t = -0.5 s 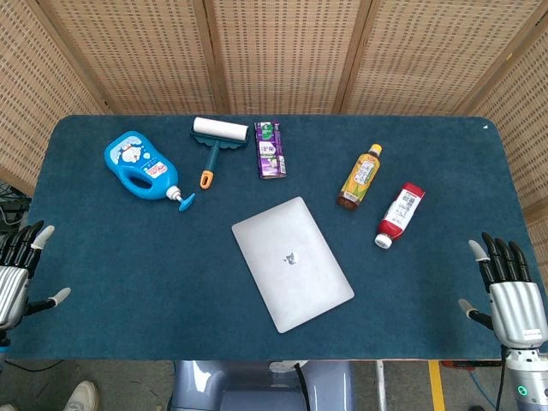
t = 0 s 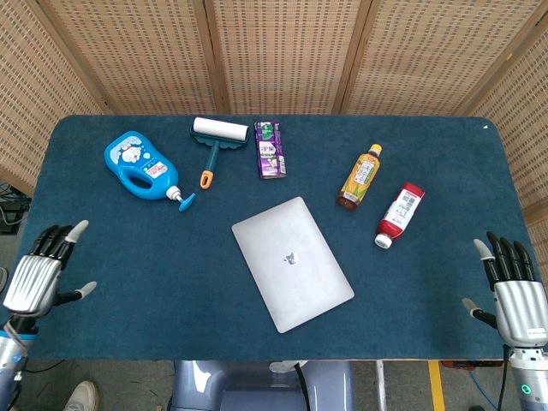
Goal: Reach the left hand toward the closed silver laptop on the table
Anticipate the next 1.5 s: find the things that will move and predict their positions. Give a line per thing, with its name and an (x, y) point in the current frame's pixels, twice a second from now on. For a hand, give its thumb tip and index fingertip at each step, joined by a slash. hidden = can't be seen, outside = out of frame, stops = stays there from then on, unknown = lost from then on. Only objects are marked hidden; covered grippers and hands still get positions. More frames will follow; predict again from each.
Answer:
left robot hand: (95, 283)/(86, 221) (189, 265)/(216, 240) (248, 271)/(273, 253) (265, 275)/(287, 258)
right robot hand: (464, 300)/(475, 240) (474, 294)/(489, 235) (481, 295)/(496, 235) (482, 295)/(497, 235)

